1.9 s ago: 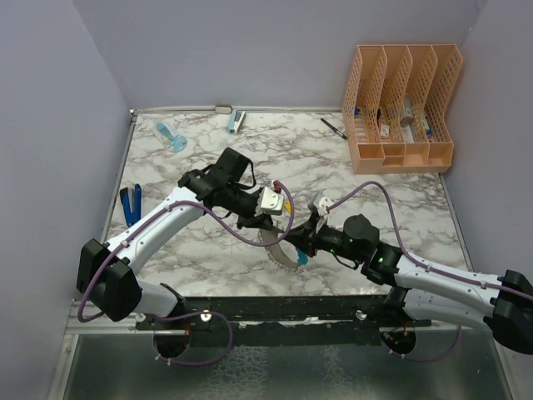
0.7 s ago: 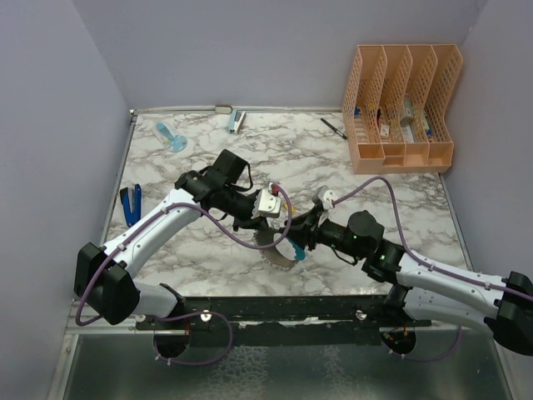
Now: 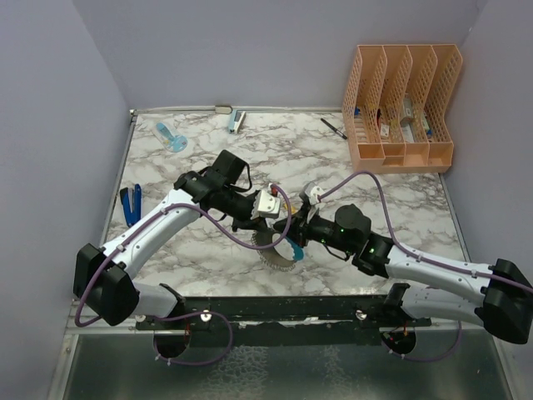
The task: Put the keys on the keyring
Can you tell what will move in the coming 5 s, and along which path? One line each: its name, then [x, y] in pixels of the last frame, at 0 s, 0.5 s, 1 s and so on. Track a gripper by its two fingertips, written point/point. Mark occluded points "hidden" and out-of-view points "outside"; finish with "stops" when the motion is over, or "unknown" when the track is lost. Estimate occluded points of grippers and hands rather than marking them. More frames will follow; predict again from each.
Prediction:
large metal keyring with blue handle: [277, 249] [281, 246] [276, 249] [272, 249] [280, 238] [279, 244] [281, 241] [281, 240] [281, 241] [281, 244] [281, 246]
robot's right gripper: [275, 223]/[275, 222] [282, 219]/[283, 219] [280, 223]/[281, 220] [278, 225]/[278, 224] [277, 228]/[278, 227] [276, 231]/[277, 230] [276, 235]/[276, 234] [277, 235]/[278, 235] [286, 233]/[286, 232] [280, 238]/[281, 236] [276, 240]/[278, 237]

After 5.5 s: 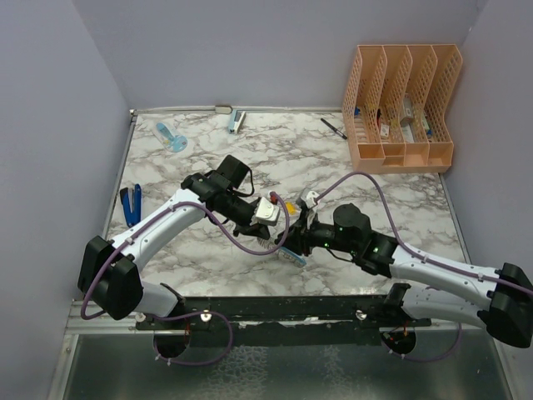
large metal keyring with blue handle: [282, 249] [282, 248] [282, 248] [286, 243] [289, 240] [287, 237] [289, 233] [289, 236] [289, 238] [290, 243] [291, 244]
robot's left gripper: [270, 238]/[270, 238] [270, 238]/[270, 238] [270, 236]/[270, 237] [277, 230]/[276, 231] [281, 225]/[281, 226] [279, 227]/[279, 228] [277, 219]/[277, 220] [278, 214]/[274, 232] [281, 216]/[273, 240] [277, 229]/[276, 233] [279, 229]/[278, 233]
robot's right gripper: [275, 241]/[277, 237] [274, 240]/[276, 236] [273, 240]/[274, 239] [285, 235]/[286, 234] [292, 226]/[292, 226] [291, 221]/[291, 220] [291, 214]/[291, 214] [287, 220]/[287, 220] [281, 223]/[282, 222] stops

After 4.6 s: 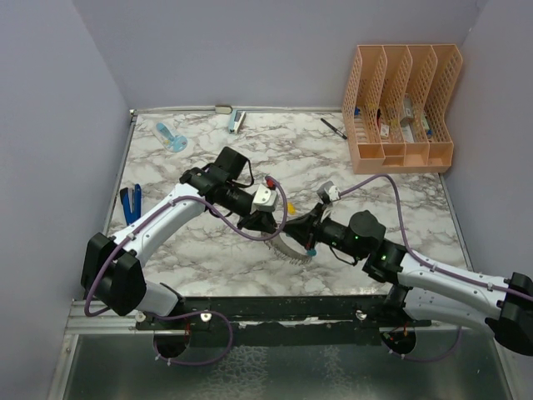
large metal keyring with blue handle: [290, 244] [291, 244] [294, 240] [297, 229] [300, 220] [302, 210] [304, 206] [303, 206] [285, 216] [268, 237] [268, 241]
robot's left gripper: [278, 229]/[277, 232] [281, 229]/[279, 233] [284, 223]/[284, 226] [293, 207]/[293, 209] [297, 192]/[297, 194] [299, 182]/[300, 184] [300, 177]/[301, 179] [296, 180]/[296, 181] [279, 192]/[279, 194] [269, 229]/[268, 232] [270, 227]/[269, 229]
robot's right gripper: [281, 223]/[282, 223] [287, 225]/[288, 224] [289, 216]/[290, 216] [299, 200]/[299, 199] [304, 183]/[305, 183] [307, 174]/[308, 174] [309, 171]/[310, 171] [318, 161]/[319, 161] [315, 167]/[322, 163] [280, 227]/[284, 221] [275, 233]/[277, 227]

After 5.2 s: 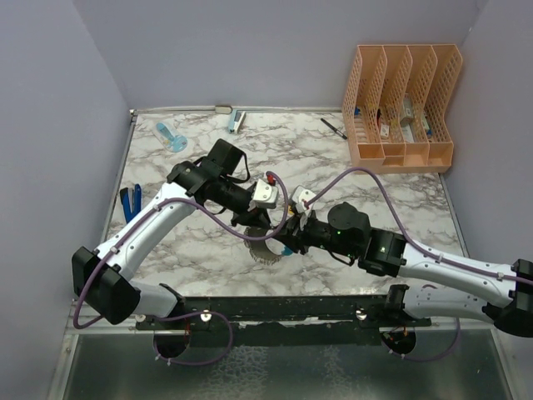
large metal keyring with blue handle: [268, 242] [271, 245] [277, 245] [284, 244] [282, 245] [277, 236] [268, 226] stops
robot's left gripper: [271, 225]/[271, 228] [272, 226]/[271, 228] [273, 225]/[272, 228] [281, 222]/[281, 224] [282, 226]/[282, 228] [274, 210]/[275, 212] [254, 201]/[255, 202] [234, 187]/[244, 193] [233, 191]/[243, 204] [234, 193]/[243, 204] [234, 196]/[243, 207]
robot's right gripper: [271, 234]/[274, 229] [274, 230]/[275, 230] [272, 229]/[273, 228] [285, 225]/[285, 224] [292, 220]/[293, 220] [297, 225]/[305, 216] [290, 237]/[300, 229] [286, 239]/[297, 231] [272, 239]/[277, 234] [281, 232]/[286, 228] [283, 238]/[287, 235]

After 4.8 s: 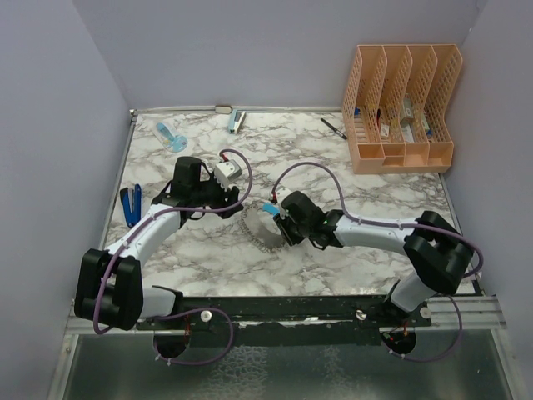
robot's left gripper: [234, 195]/[243, 206] [234, 196]/[243, 207] [235, 198]/[243, 209] [225, 193]/[236, 202] [205, 186]/[218, 193] stops
robot's right gripper: [284, 235]/[288, 231] [270, 244]/[273, 240] [267, 228]/[270, 225] [266, 225]/[269, 221] [239, 204]/[242, 201] [241, 198]/[243, 196] [247, 200]/[249, 198] [247, 199]/[250, 196] [248, 193]/[253, 190] [250, 187]/[255, 184] [251, 194]/[255, 191]

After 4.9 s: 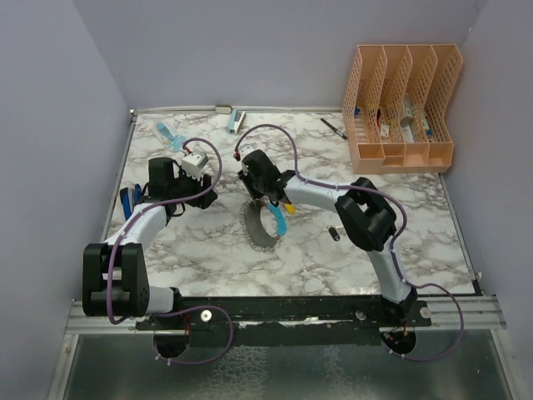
large metal keyring with blue handle: [263, 225] [265, 227] [269, 232] [271, 234] stops
robot's right gripper: [250, 190]/[254, 187] [252, 195]/[256, 192] [258, 199]/[261, 197] [261, 195]/[265, 192] [261, 196]/[265, 193] [262, 202]/[265, 200] [262, 202]/[264, 201] [262, 203]/[265, 201] [264, 206]/[267, 203] stops

